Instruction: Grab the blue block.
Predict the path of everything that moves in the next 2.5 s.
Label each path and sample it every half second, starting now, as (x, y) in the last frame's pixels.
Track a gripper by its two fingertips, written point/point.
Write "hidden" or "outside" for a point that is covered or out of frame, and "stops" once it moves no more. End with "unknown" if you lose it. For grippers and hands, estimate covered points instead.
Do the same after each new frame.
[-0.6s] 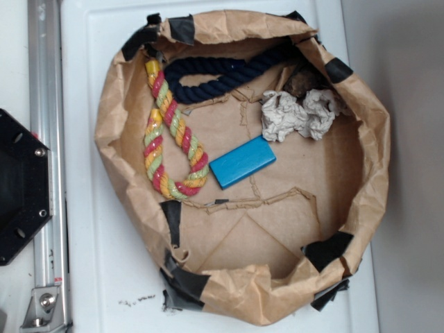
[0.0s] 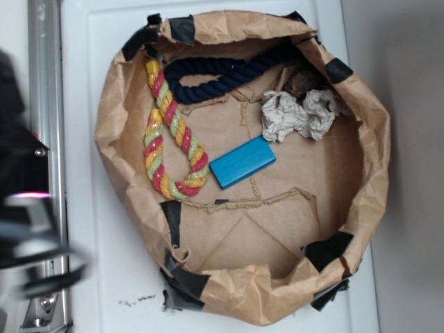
blue rectangular block: (242, 162) (242, 162) (238, 156) (226, 142) (215, 127) (205, 115)
robot's right gripper: (12, 125)/(30, 241) (174, 109)/(213, 185) (225, 129)/(255, 186) (248, 165)/(268, 208) (239, 151)/(250, 199) (206, 89)/(216, 152)

